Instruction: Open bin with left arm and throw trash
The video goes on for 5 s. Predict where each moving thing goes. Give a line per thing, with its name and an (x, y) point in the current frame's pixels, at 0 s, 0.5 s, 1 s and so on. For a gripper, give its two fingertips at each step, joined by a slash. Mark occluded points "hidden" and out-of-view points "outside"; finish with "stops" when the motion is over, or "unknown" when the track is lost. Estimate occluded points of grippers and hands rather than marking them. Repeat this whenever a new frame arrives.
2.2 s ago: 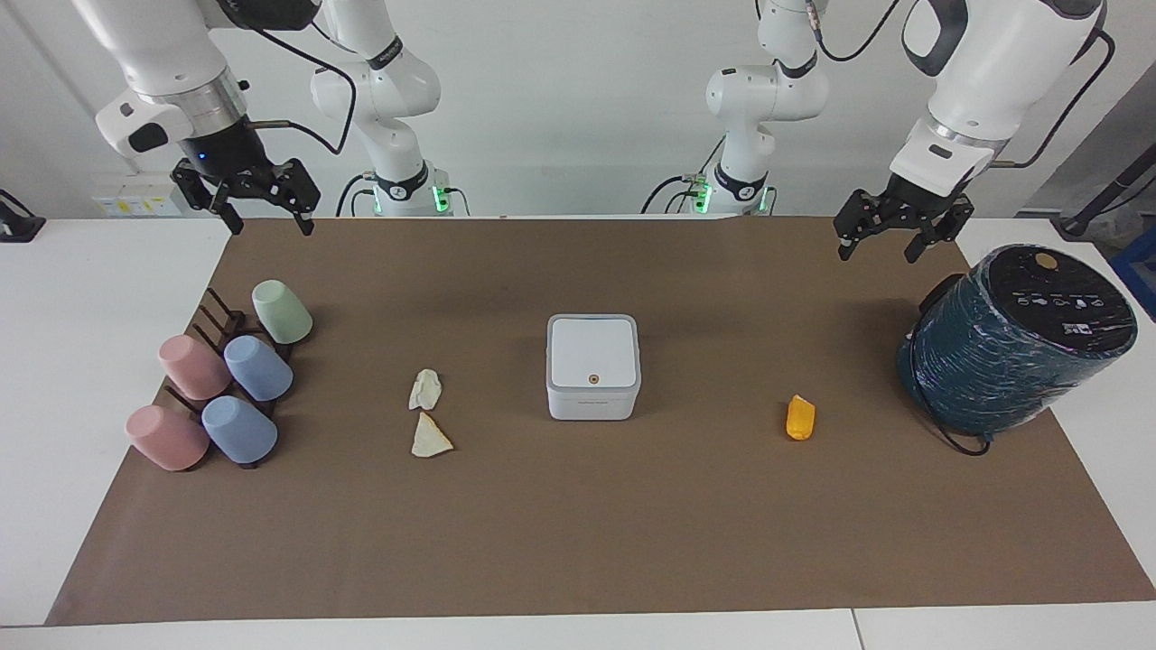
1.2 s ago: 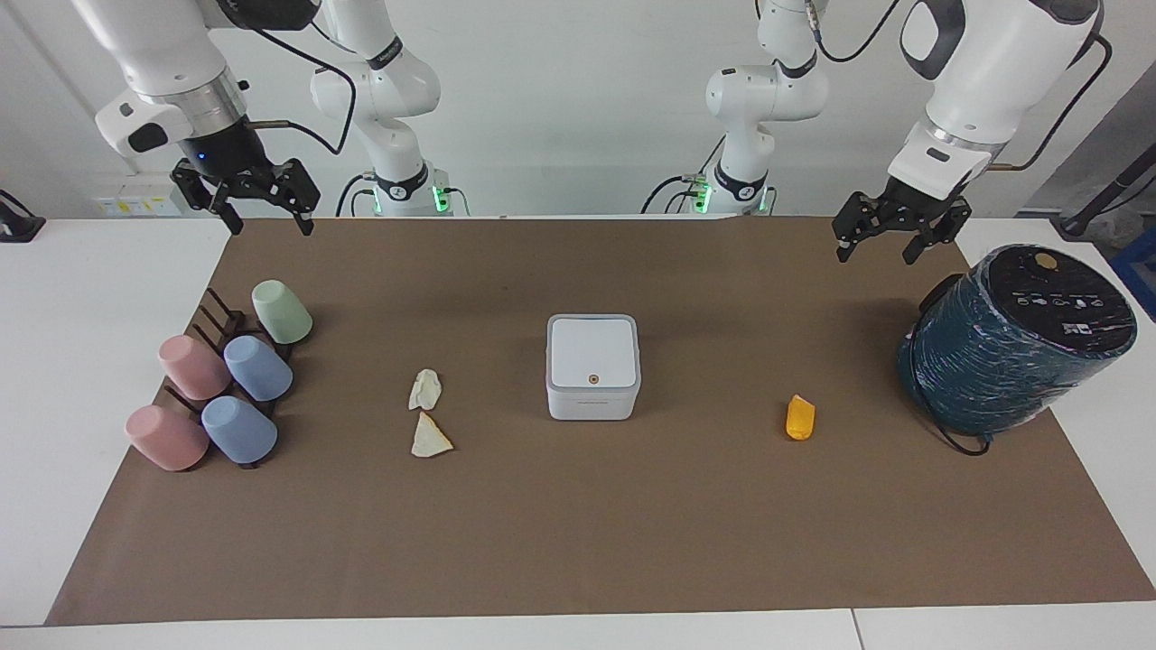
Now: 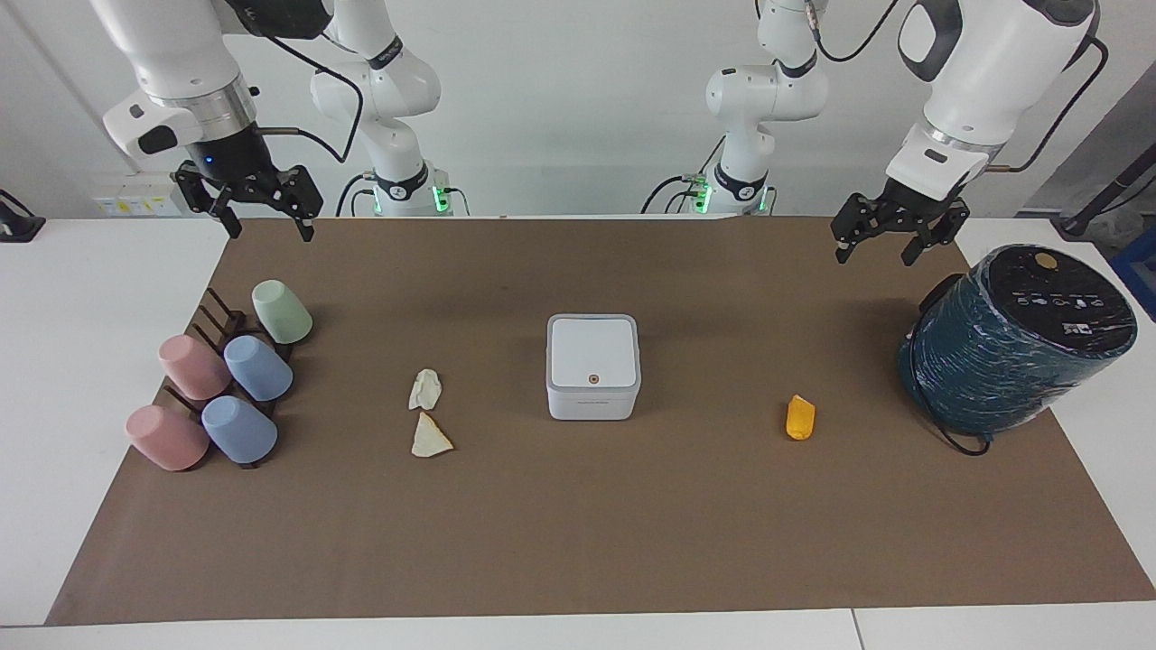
robot's left gripper: (844, 259)/(906, 260) (795, 269)/(841, 271) (736, 310)/(736, 310) (670, 344)/(670, 344) (621, 366)/(622, 366) (596, 379)/(597, 379) (593, 380)/(594, 380) (607, 361)/(608, 361) (689, 355)/(690, 354) (813, 377)/(817, 377) (835, 405)/(884, 406)
robot's right gripper: (239, 234)/(306, 237) (240, 234)/(307, 237) (240, 234)/(307, 237) (240, 234)/(307, 237) (241, 234)/(307, 237) (241, 234)/(308, 238) (261, 256)/(327, 257) (353, 340)/(413, 337) (385, 399)/(439, 396) (417, 397)/(442, 395) (428, 392)/(431, 392)

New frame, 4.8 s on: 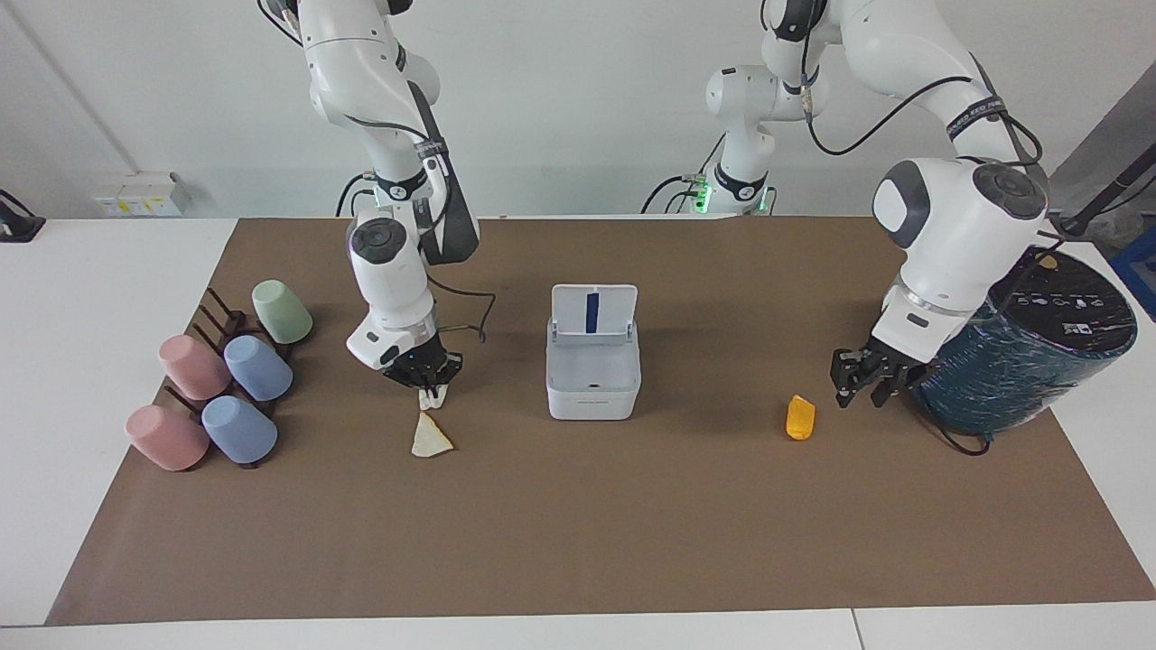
crumpled off-white scrap: (430, 390) (450, 374) (512, 353) (572, 345) (591, 348) (594, 389) stops
orange-yellow piece: (800, 417) (800, 417) (800, 417) (800, 417) (800, 419) (805, 414) (681, 379) (623, 364) stops
robot's left gripper: (845, 403)/(876, 403) (811, 415)/(865, 417) (788, 432)/(839, 436) (777, 429)/(812, 433) (785, 431)/(807, 434) (792, 421)/(816, 424) (661, 388)/(685, 389) (603, 367)/(631, 368) (581, 356)/(636, 360) (692, 349)/(751, 346) (838, 271)/(902, 271)
robot's right gripper: (432, 396)/(434, 396) (428, 377)/(430, 377) (508, 356)/(511, 356) (572, 347)/(575, 347) (590, 352)/(597, 350) (570, 352)/(618, 344) (472, 375)/(531, 371) (397, 408)/(454, 390) (402, 428)/(451, 402) (408, 445)/(451, 420) (428, 438)/(444, 429)

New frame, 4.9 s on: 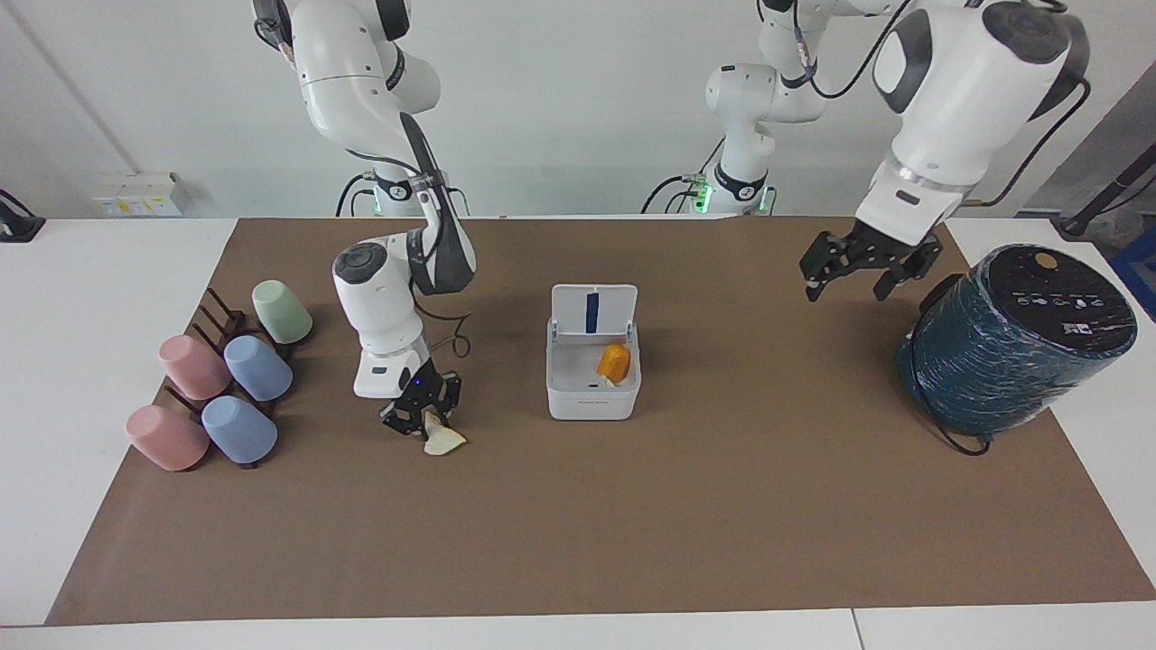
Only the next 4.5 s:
triangular cream scrap: (441, 437) (444, 425) (478, 392) (566, 356) (587, 359) (590, 376) (583, 376) stops
robot's left gripper: (824, 288)/(887, 287) (852, 247)/(914, 247) (841, 266)/(901, 266) stops
robot's right gripper: (427, 439)/(444, 429) (432, 428)/(440, 424) (465, 380)/(474, 377) (558, 347)/(567, 344) (581, 351)/(589, 348) (569, 353)/(612, 338) (532, 368)/(587, 352) (377, 386)/(440, 383) (270, 311)/(336, 315) (229, 233)/(296, 236)

